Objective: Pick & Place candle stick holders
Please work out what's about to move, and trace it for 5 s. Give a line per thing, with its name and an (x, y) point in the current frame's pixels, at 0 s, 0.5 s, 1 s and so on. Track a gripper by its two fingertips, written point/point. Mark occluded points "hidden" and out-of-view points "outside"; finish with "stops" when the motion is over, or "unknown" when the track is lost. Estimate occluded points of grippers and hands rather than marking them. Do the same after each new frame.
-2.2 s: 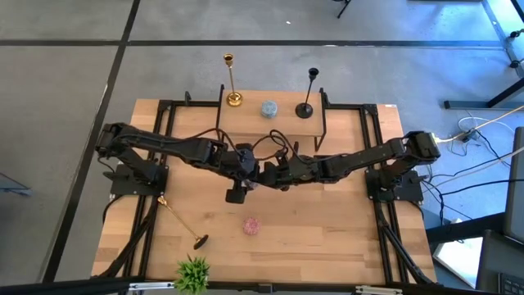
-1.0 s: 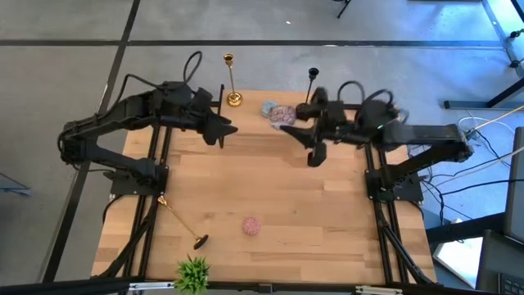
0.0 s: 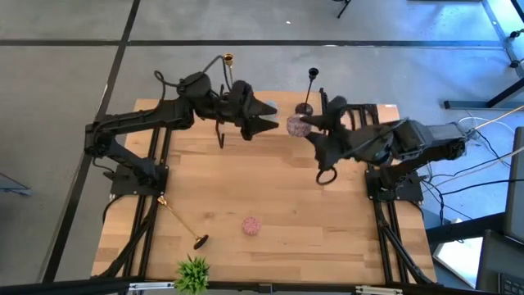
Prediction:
purple patterned candle jar: (299, 125) (297, 129) (293, 132) (292, 130) (292, 129) (292, 129) (291, 130) (290, 124) (290, 113) (289, 102) (280, 123)
robot's left gripper: (278, 126)/(277, 113) (285, 140)/(287, 127) (288, 138)/(290, 125) (288, 140)/(290, 131) (289, 139)/(291, 131) (290, 137)/(291, 128) (290, 136)/(292, 126) (290, 137)/(292, 129) (291, 136)/(291, 130) (291, 113)/(291, 107) (277, 128)/(281, 125)
robot's right gripper: (301, 130)/(301, 119) (298, 134)/(299, 124) (295, 135)/(295, 125) (294, 136)/(294, 126) (295, 134)/(296, 124) (294, 134)/(295, 124) (293, 136)/(293, 126) (294, 134)/(295, 124) (292, 133)/(295, 117) (294, 122)/(310, 101) (309, 143)/(321, 125)

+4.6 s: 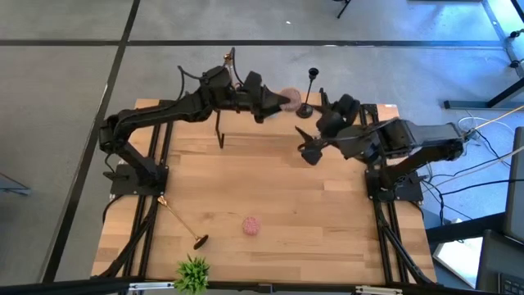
purple patterned candle jar: (289, 100) (278, 129) (259, 134) (247, 119) (244, 112) (239, 110) (243, 115) (257, 121) (259, 127) stops
robot's left gripper: (289, 106)/(289, 101) (274, 135)/(279, 133) (253, 136)/(260, 135) (248, 123)/(251, 120) (244, 116)/(245, 112) (239, 114)/(241, 108) (247, 125)/(248, 119) (260, 123)/(261, 117) (260, 134)/(261, 127) (258, 132)/(260, 125) (260, 130)/(262, 122)
robot's right gripper: (295, 125)/(311, 105) (312, 143)/(324, 126) (315, 160)/(326, 141) (317, 155)/(329, 137) (300, 150)/(309, 135) (278, 145)/(288, 139) (309, 155)/(316, 144) (329, 164)/(332, 148) (339, 159)/(343, 142) stops

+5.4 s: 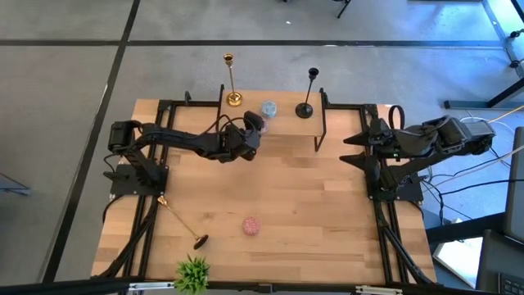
purple patterned candle jar: (260, 125) (258, 119) (249, 115) stops
robot's left gripper: (261, 133)/(264, 122) (259, 125)/(260, 112) (256, 123)/(258, 110) (249, 112)/(250, 110) (236, 103)/(236, 103) (234, 105)/(234, 105) (236, 107)/(236, 107) (238, 107)/(238, 107) (239, 108)/(239, 108) (242, 109)/(242, 109) (245, 113)/(245, 113)
robot's right gripper: (340, 158)/(344, 142) (341, 156)/(346, 140) (342, 153)/(347, 137) (342, 153)/(347, 137) (335, 156)/(343, 140) (321, 157)/(322, 156) (317, 152)/(318, 152) (314, 152)/(314, 152) stops

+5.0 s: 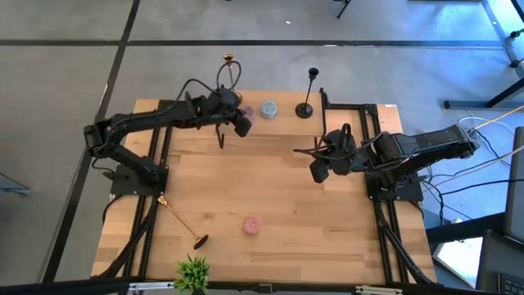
robot's left gripper: (245, 113)/(245, 113) (242, 108)/(242, 108) (241, 110)/(241, 110) (241, 108)/(241, 108) (237, 107)/(237, 107) (243, 140)/(243, 140) (243, 183)/(243, 183) (239, 215)/(239, 215) (248, 205)/(248, 206) (258, 212)/(258, 212) (243, 220)/(244, 220)
robot's right gripper: (312, 155)/(312, 154) (312, 154)/(313, 154) (313, 153)/(313, 153) (313, 153)/(313, 153) (312, 155)/(312, 155) (309, 176)/(309, 176) (317, 203)/(317, 203) (316, 224)/(316, 224) (322, 235)/(322, 234) stops

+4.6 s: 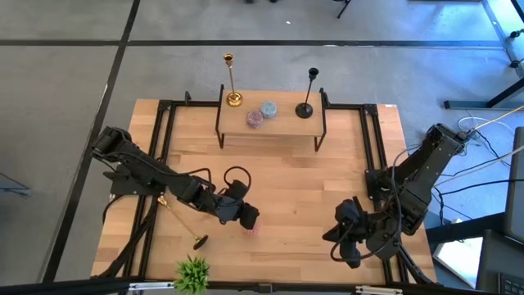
tall gold candlestick holder: (183, 222) (183, 222) (183, 222) (183, 222) (183, 222) (183, 222) (186, 219) (189, 214) (191, 213) stops
robot's left gripper: (259, 214)/(259, 214) (232, 220)/(232, 220) (189, 225)/(189, 225) (181, 225)/(184, 225) (183, 226)/(183, 233) (181, 218)/(176, 227) (179, 219)/(174, 228) (184, 220)/(180, 230) (199, 208)/(195, 218) (200, 210)/(197, 219) (198, 214)/(197, 218)
robot's right gripper: (323, 237)/(324, 237) (322, 235)/(322, 235) (320, 230)/(320, 229) (320, 229)/(320, 228) (315, 222)/(315, 222) (308, 206)/(308, 206) (303, 200)/(303, 199) stops

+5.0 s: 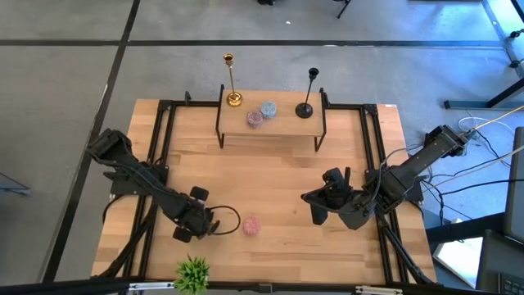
tall gold candlestick holder: (193, 211) (209, 197) (225, 189) (247, 205) (265, 214) (280, 209) (282, 210) (281, 212) (281, 213) (282, 207) (289, 204)
robot's left gripper: (198, 214)/(197, 218) (210, 207)/(210, 208) (227, 181)/(227, 181) (248, 192)/(248, 191) (287, 210)/(288, 209) (293, 199)/(293, 198) (293, 203)/(293, 203) (293, 203)/(293, 202) (293, 202)/(293, 202) (295, 195)/(295, 193) (296, 191)/(296, 188)
robot's right gripper: (302, 196)/(302, 196) (300, 197)/(300, 197) (296, 198)/(296, 198) (286, 217)/(286, 216) (301, 219)/(301, 215) (290, 224)/(291, 210) (280, 217)/(283, 204) (278, 218)/(279, 207) (276, 214)/(276, 211) (280, 207)/(280, 206) (285, 208)/(285, 207)

